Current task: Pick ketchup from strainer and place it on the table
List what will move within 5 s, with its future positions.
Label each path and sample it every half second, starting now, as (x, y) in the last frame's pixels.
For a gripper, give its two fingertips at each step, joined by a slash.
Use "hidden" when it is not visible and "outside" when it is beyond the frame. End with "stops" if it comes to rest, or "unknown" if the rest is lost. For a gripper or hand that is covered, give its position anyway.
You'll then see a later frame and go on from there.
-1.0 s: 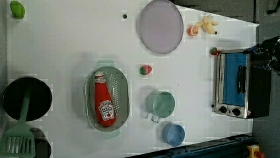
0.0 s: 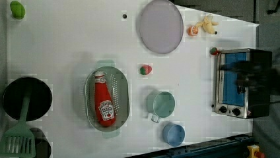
red ketchup bottle: (104, 100) (104, 100) (104, 100) (104, 100) (104, 101) (105, 101) (110, 101) (118, 88) (152, 62) (198, 47) (214, 51)
black robot gripper: (220, 68)/(235, 82) (170, 86)/(182, 98) (121, 105)/(128, 115) (104, 111)/(111, 116) (99, 112)/(107, 115) (98, 111)/(106, 114) (103, 111)/(110, 114) (108, 100)/(118, 103) (141, 71)/(153, 77) (190, 52)/(201, 61) (206, 56)/(216, 64)

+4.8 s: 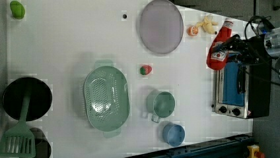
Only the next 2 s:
red ketchup bottle: (220, 46) (205, 59) (191, 70) (180, 74) (179, 74)
black robot gripper: (212, 50)/(223, 59) (197, 64)/(206, 71) (184, 74)/(193, 81) (186, 72)/(199, 80) (228, 52)/(240, 67)

